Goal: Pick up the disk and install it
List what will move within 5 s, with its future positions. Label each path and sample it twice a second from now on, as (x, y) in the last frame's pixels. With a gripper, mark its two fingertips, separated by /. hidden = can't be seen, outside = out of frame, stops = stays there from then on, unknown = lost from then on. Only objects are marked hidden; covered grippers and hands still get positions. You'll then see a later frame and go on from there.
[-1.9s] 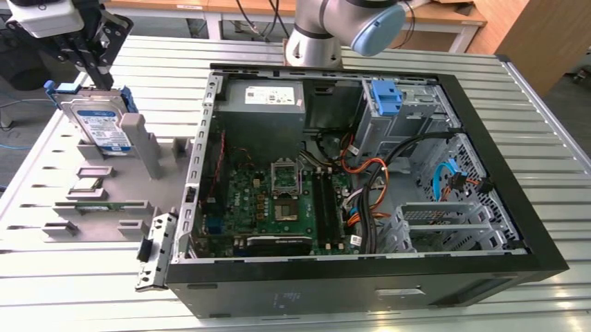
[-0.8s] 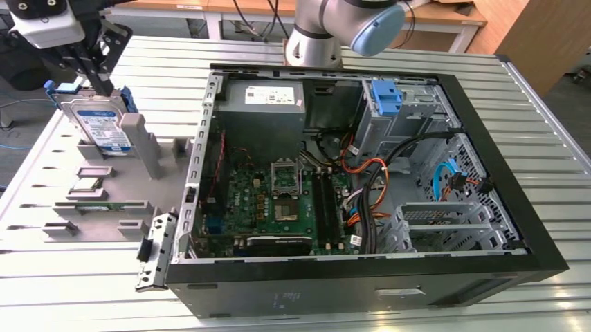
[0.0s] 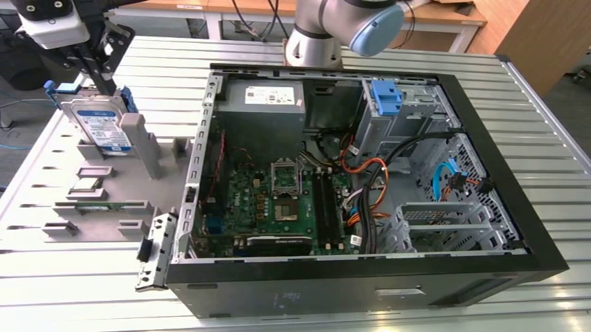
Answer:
gripper: (112, 92)/(111, 91) (113, 92)/(112, 92) (110, 92)/(110, 92) (105, 92)/(104, 92) (101, 92)/(100, 91) (96, 92)/(95, 91) (96, 90)/(95, 90) (96, 88)/(95, 88) (92, 87)/(92, 87) stops

